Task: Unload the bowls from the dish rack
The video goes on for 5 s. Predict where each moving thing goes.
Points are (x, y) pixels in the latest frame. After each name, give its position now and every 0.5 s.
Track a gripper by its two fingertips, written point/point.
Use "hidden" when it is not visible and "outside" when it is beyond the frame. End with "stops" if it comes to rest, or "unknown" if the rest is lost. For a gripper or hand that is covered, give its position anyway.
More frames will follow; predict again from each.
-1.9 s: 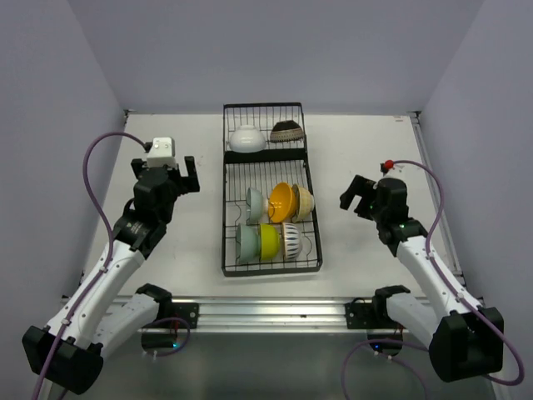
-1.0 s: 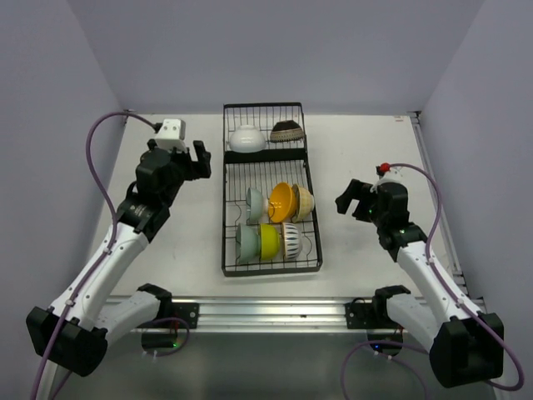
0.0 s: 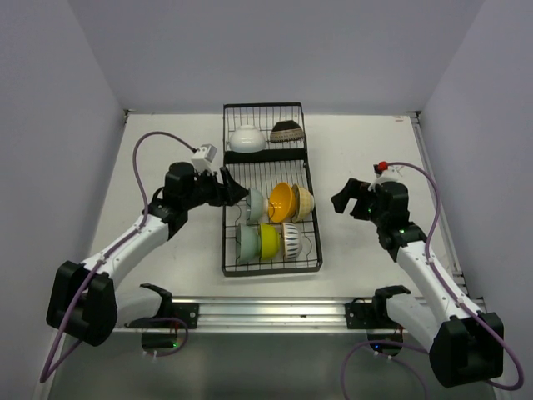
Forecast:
pale green bowl: (256, 204) (256, 204) (256, 204) (257, 204) (255, 205) (253, 207) (257, 203) (256, 192) hidden hidden (165, 143)
robot's left gripper: (232, 190)/(248, 192) (243, 197)/(257, 197) (254, 202)/(262, 202) (262, 204)/(262, 204) (261, 204)/(261, 204) (257, 207)/(257, 207) (261, 205)/(261, 205) (263, 203)/(263, 203) (245, 168)/(245, 168) (182, 158)/(182, 158) (182, 140)/(183, 140)

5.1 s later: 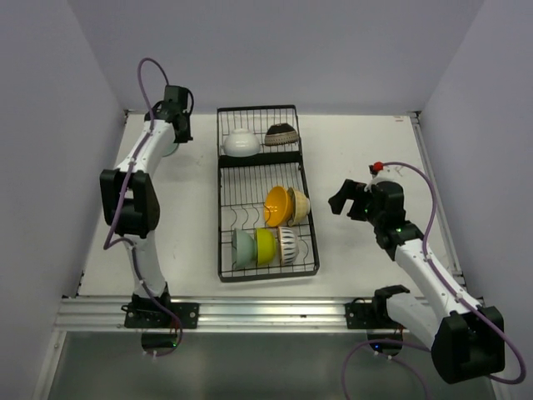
pale green bowl: (165, 143) (167, 147) (168, 155) (168, 156) (168, 157) hidden hidden (168, 157) stops
robot's left gripper: (180, 141)/(181, 141) (183, 149)/(184, 149) (183, 157)/(184, 157) (178, 159)/(189, 159) (170, 145)/(187, 145) (179, 152)/(197, 150) (240, 175)/(253, 177) (273, 196)/(283, 199) (281, 200)/(291, 203) (286, 203)/(293, 205) (289, 206)/(291, 207)

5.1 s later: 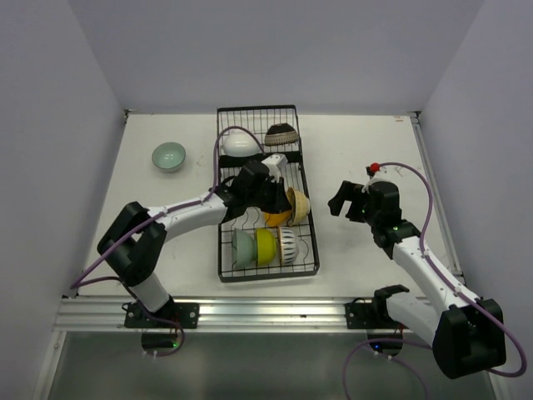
orange bowl: (278, 206) (275, 206) (274, 204) (271, 195) (248, 172) (189, 138) (170, 136) (162, 140) (163, 150) (165, 154) (166, 154)
robot's left gripper: (288, 206)/(290, 206) (278, 209)/(279, 209) (276, 205)/(277, 205) (274, 197)/(275, 197) (261, 182)/(262, 182) (191, 153)/(192, 153) (181, 152)/(182, 152) (177, 151)/(178, 151) (178, 149)/(179, 149) (178, 152)/(181, 152) (172, 153)/(185, 154)

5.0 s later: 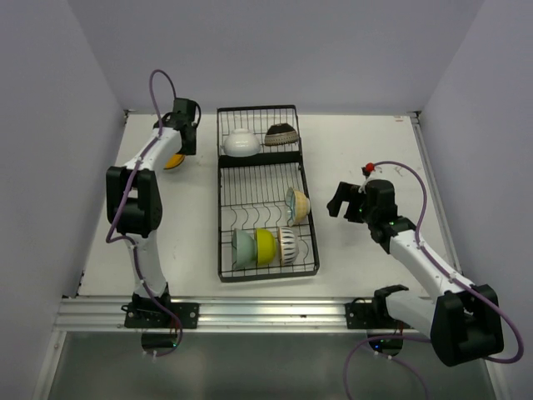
robot's left gripper: (172, 153)/(186, 154) (172, 153)/(183, 153) (175, 154)/(186, 154) (181, 146)/(202, 145) (258, 184)/(275, 188) (291, 199)/(308, 202) (305, 206)/(306, 206) (301, 211)/(302, 211) (300, 212)/(301, 213) (300, 210)/(301, 210) (298, 209)/(298, 209)

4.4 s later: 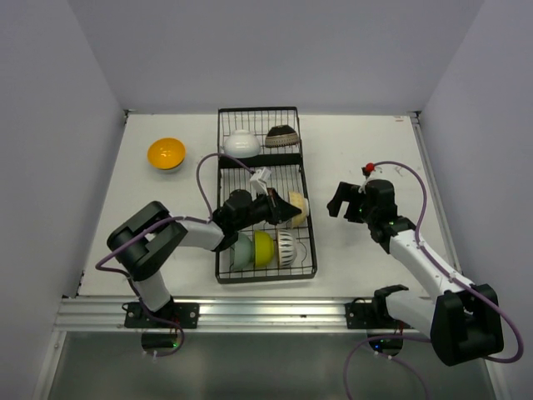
cream patterned bowl: (298, 209) (297, 209) (297, 208) (299, 208) (304, 205) (305, 200) hidden hidden (167, 129) (160, 140) (162, 146)
robot's left gripper: (301, 210)/(301, 210) (299, 209)/(299, 209) (297, 209)/(298, 209) (300, 208)/(301, 208) (304, 206)/(304, 206) (305, 203)/(305, 203) (279, 158)/(280, 159) (206, 143)/(207, 143) (186, 138)/(187, 138) (175, 148)/(176, 148) (177, 153)/(178, 153)

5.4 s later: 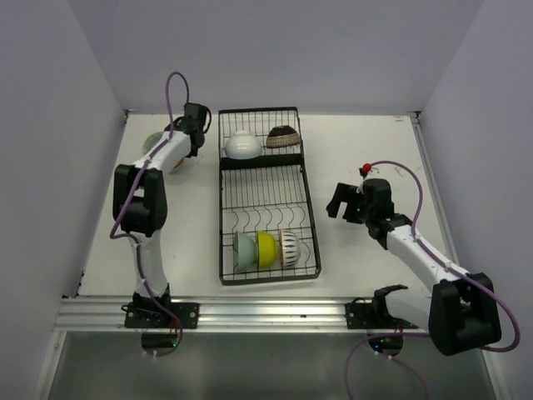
robot's left gripper: (176, 154)/(177, 154) (171, 150)/(180, 152) (170, 148)/(181, 150) (172, 140)/(188, 142) (181, 139)/(182, 139) (184, 148)/(184, 148) (183, 148)/(183, 148) (183, 150)/(183, 150) (173, 125)/(187, 125) (211, 188)/(224, 187) (227, 215)/(239, 216)
robot's right gripper: (328, 207)/(353, 211) (328, 207)/(353, 211) (328, 207)/(353, 211) (328, 207)/(353, 211) (328, 207)/(353, 211) (327, 207)/(352, 211) (327, 207)/(352, 211) (327, 207)/(352, 211) (327, 207)/(352, 211) (328, 205)/(352, 208) (338, 206)/(342, 206)

